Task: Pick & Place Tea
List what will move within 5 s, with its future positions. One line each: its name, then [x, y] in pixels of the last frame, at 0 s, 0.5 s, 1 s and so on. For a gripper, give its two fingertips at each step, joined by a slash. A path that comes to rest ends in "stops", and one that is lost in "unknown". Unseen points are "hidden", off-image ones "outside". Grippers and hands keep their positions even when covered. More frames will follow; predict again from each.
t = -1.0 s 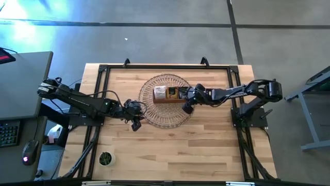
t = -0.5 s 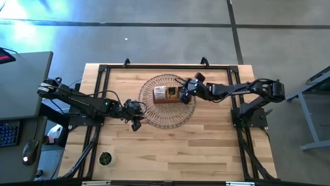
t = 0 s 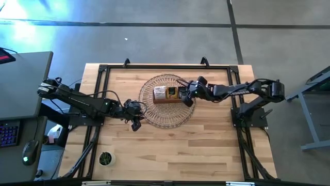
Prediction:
robot's left gripper: [143, 114]/[145, 118] [142, 113]/[144, 117] [137, 105]/[138, 109] [131, 102]/[132, 107] [132, 105]/[132, 109] [133, 107]/[133, 112] stops
robot's right gripper: [186, 89]/[186, 89] [188, 85]/[188, 85] [203, 95]/[203, 95] [211, 100]/[211, 100] stops

